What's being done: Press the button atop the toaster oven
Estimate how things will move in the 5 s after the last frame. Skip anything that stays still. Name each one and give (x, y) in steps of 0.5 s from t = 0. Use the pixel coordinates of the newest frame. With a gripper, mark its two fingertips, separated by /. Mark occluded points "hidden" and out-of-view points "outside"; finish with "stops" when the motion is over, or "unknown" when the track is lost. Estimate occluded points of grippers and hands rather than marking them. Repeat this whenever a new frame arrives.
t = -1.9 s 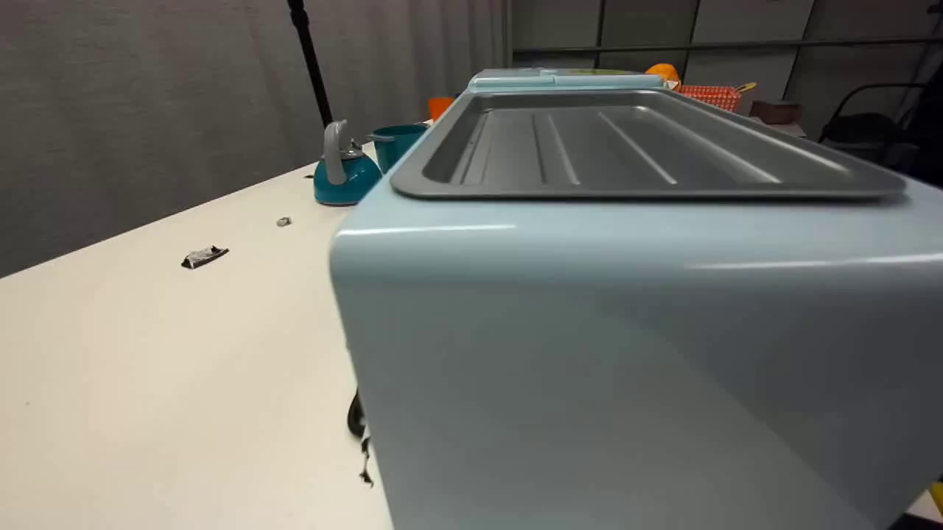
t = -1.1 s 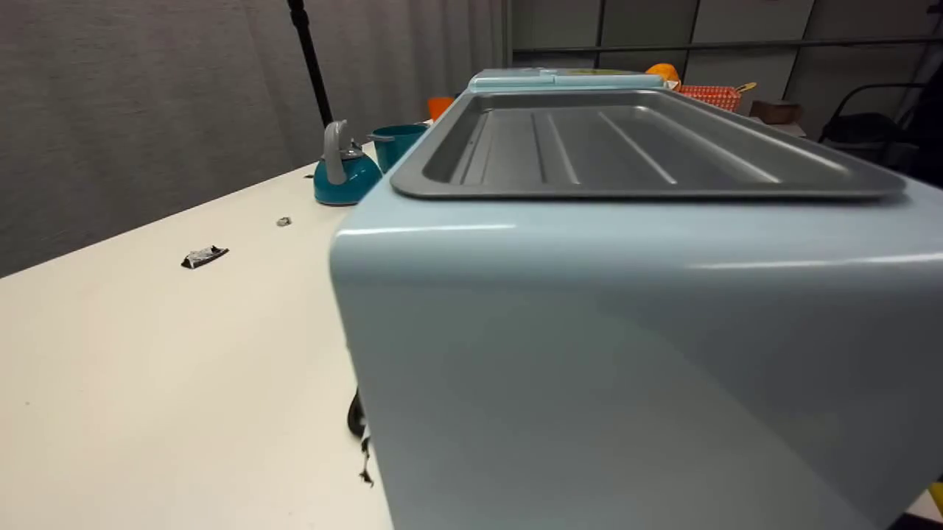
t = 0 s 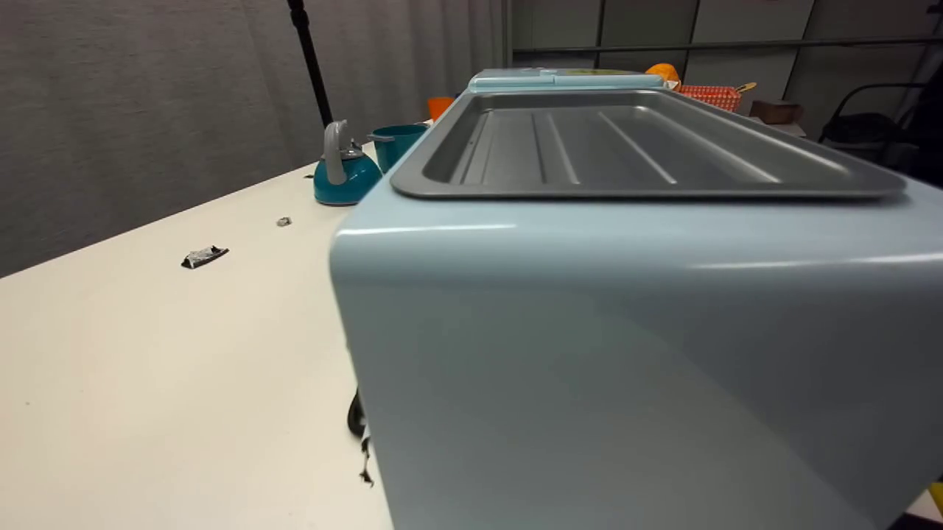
black robot gripper: outside outside outside outside outside outside outside outside outside (601, 10)/(595, 14) (555, 9)/(551, 5)

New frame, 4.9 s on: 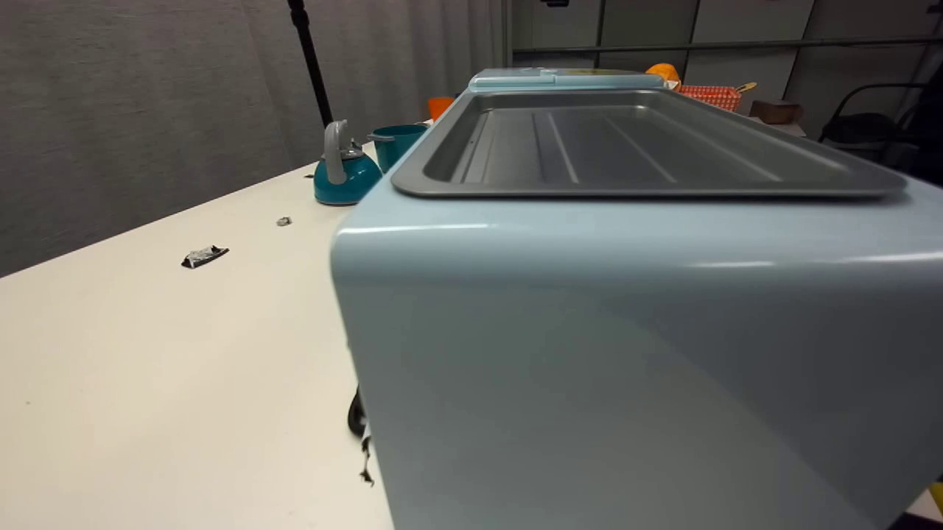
black robot gripper: (557, 6)/(553, 1) (545, 28)/(544, 25) (549, 37)/(549, 34) (556, 45)/(556, 42) (563, 68)/(561, 65) (561, 75)/(561, 72) (561, 72)/(561, 69) outside outside outside outside

